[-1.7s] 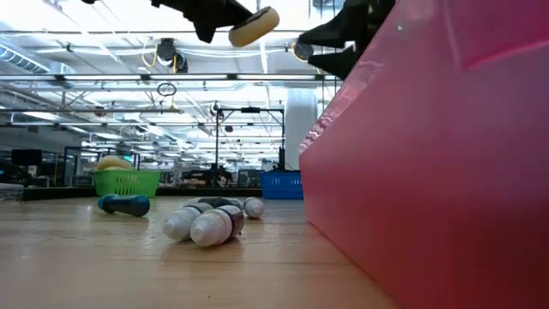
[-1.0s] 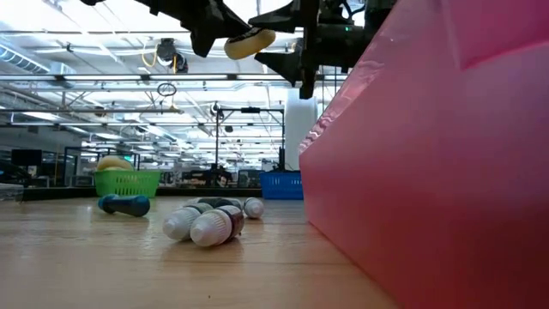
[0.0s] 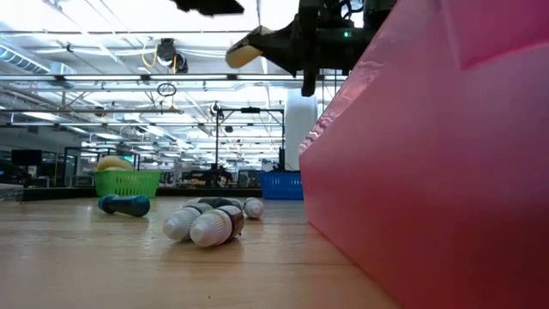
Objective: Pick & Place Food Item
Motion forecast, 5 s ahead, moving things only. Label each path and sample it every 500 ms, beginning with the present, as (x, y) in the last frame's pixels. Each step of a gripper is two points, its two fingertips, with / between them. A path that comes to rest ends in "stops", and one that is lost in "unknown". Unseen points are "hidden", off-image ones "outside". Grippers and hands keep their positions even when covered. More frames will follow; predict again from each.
cream skateboard wheel: (250, 47) (260, 28) (268, 12) (266, 9) (262, 3) (263, 6) (230, 25) (151, 96) (148, 117) (145, 138) (142, 160)
robot's left gripper: (237, 6)/(243, 8) outside (257, 11)/outside (257, 9)/outside outside outside (216, 11)/(216, 10) (148, 80)/(148, 80) (147, 127)/(147, 127) (149, 144)/(149, 144) (144, 147)/(144, 147)
robot's right gripper: (251, 50)/(251, 51) (273, 14)/(272, 15) (277, 1)/(276, 2) outside (276, 6)/(275, 7) (275, 6)/(275, 8) (296, 19)/(287, 36) (302, 22)/(292, 35) (305, 29)/(294, 40) (312, 47)/(301, 56) (314, 51)/(302, 59)

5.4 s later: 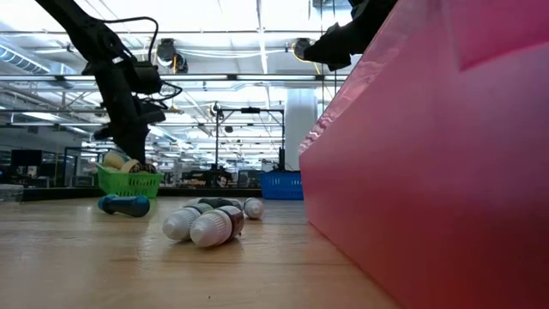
blue and black tool: (124, 205) (124, 205) (124, 205) (124, 205) (124, 205) (130, 201) (156, 183) (182, 165) (207, 140) (231, 113) (256, 87)
robot's left gripper: (141, 164)/(141, 164) (135, 159)/(141, 158) (132, 138)/(145, 136) (153, 71)/(149, 48) (131, 116)/(104, 101) (131, 190)/(104, 190) (127, 219)/(100, 224) (159, 191)/(154, 192) (250, 98)/(248, 101) (258, 90)/(257, 93) (260, 89)/(259, 92)
robot's right gripper: (314, 51)/(302, 59) (314, 51)/(302, 59) (314, 52)/(303, 60) (314, 51)/(303, 61) (314, 52)/(303, 61) (317, 59)/(306, 67) (317, 59)/(306, 67) (316, 58)/(305, 66) (296, 73)/(293, 77) (268, 83)/(270, 81) (267, 81)/(268, 79)

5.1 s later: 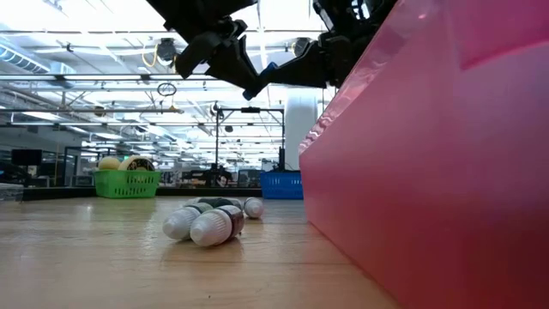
blue and black tool: (261, 82) (261, 80) (263, 82) (267, 89) (278, 102) hidden hidden hidden hidden hidden hidden
robot's left gripper: (261, 88)/(260, 90) (262, 87)/(261, 89) (268, 80)/(268, 82) (254, 28)/(256, 15) (225, 19)/(216, 3) (225, 61)/(227, 48) (228, 70)/(230, 59) (228, 69)/(230, 57) (219, 113)/(210, 104) (218, 180)/(189, 182) (223, 210)/(195, 219)
robot's right gripper: (267, 83)/(268, 81) (266, 76)/(266, 76) (266, 73)/(266, 74) (269, 86)/(270, 85) (281, 101)/(283, 102) (302, 127)/(305, 128) (307, 147)/(310, 148) (305, 146)/(313, 149) (289, 82)/(294, 88) (284, 52)/(285, 62) (283, 44)/(283, 53)

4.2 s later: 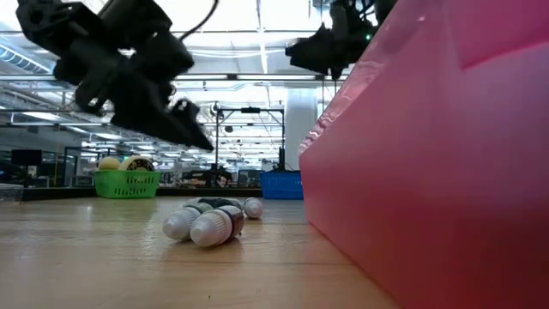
dark dropper bottle with white cap: (204, 208) (203, 208) (203, 208) (218, 156) (233, 101) (237, 81) (238, 82) (237, 81) (242, 82) (257, 89) (276, 98)
robot's left gripper: (214, 149)/(192, 146) (217, 201)/(185, 208) (220, 211)/(198, 218) (229, 183)/(224, 187) (238, 77)/(238, 84) (249, 78)/(248, 87) (249, 78)/(248, 86) (250, 78)/(249, 86) (249, 77)/(250, 82) (237, 31)/(239, 21) (202, 87)/(205, 72)
robot's right gripper: (286, 57)/(289, 65) (283, 48)/(284, 58) (283, 47)/(283, 56) (286, 61)/(287, 71) (282, 86)/(286, 99) (250, 71)/(255, 97) (231, 70)/(234, 91) (232, 80)/(234, 88) (232, 81)/(234, 88) (238, 90)/(240, 96) (291, 132)/(294, 133)

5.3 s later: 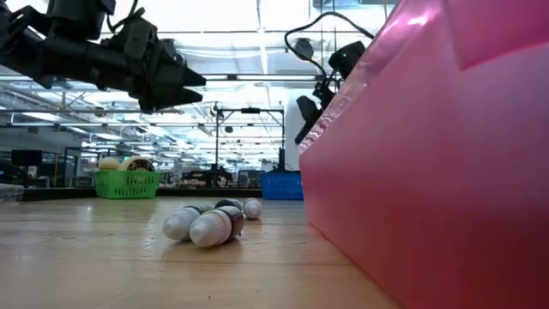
dark dropper bottle with white cap: (184, 223) (184, 223) (184, 223) (184, 223) (184, 223) (184, 223) (194, 222) (187, 222) (194, 178) (221, 97) (247, 74)
brown-labelled dropper bottle: (218, 226) (218, 226) (218, 226) (218, 226) (218, 226) (218, 226) (242, 226) (247, 226) (266, 226) stops
robot's left gripper: (204, 94)/(207, 79) (213, 98)/(217, 84) (213, 102)/(217, 87) (214, 108)/(211, 89) (206, 147)/(185, 141) (205, 206)/(150, 228) (241, 220)/(198, 249) (203, 256)/(170, 271) (198, 223)/(184, 230) (247, 86)/(244, 93) (270, 73)/(268, 80)
robot's right gripper: (298, 144)/(302, 146) (292, 153)/(296, 154) (290, 152)/(298, 154) (275, 116)/(284, 121) (270, 41)/(273, 50) (276, 13)/(275, 28) outside/(281, 10) (291, 3)/(287, 21) (297, 21)/(292, 36) (288, 64)/(293, 75) (281, 74)/(287, 94)

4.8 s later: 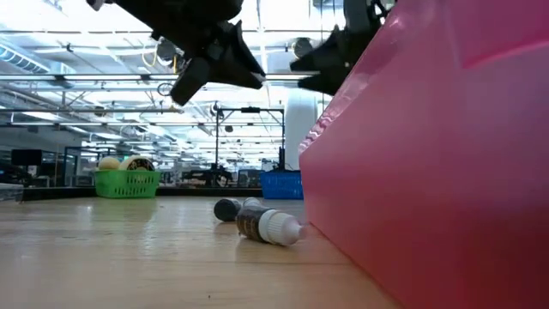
dark dropper bottle with white cap: (244, 76) (250, 71) (256, 66) (261, 66) (267, 76) (276, 87) (291, 108) (300, 119) (309, 129) hidden hidden
robot's left gripper: (264, 77)/(261, 84) (275, 65)/(273, 73) (275, 65)/(274, 72) (276, 61)/(275, 69) (261, 35)/(268, 51) (233, 15)/(232, 5) (216, 60)/(216, 44) (216, 64)/(217, 47) (216, 64)/(217, 48) (216, 64)/(217, 47) (215, 70)/(216, 54)
robot's right gripper: (290, 74)/(295, 89) (262, 60)/(267, 88) (243, 58)/(246, 77) (244, 63)/(245, 73) (247, 78)/(248, 83) (259, 91)/(260, 95) (275, 121)/(277, 123) (303, 138)/(306, 139) (298, 133)/(301, 134) (295, 129)/(299, 130) (291, 127)/(301, 131)

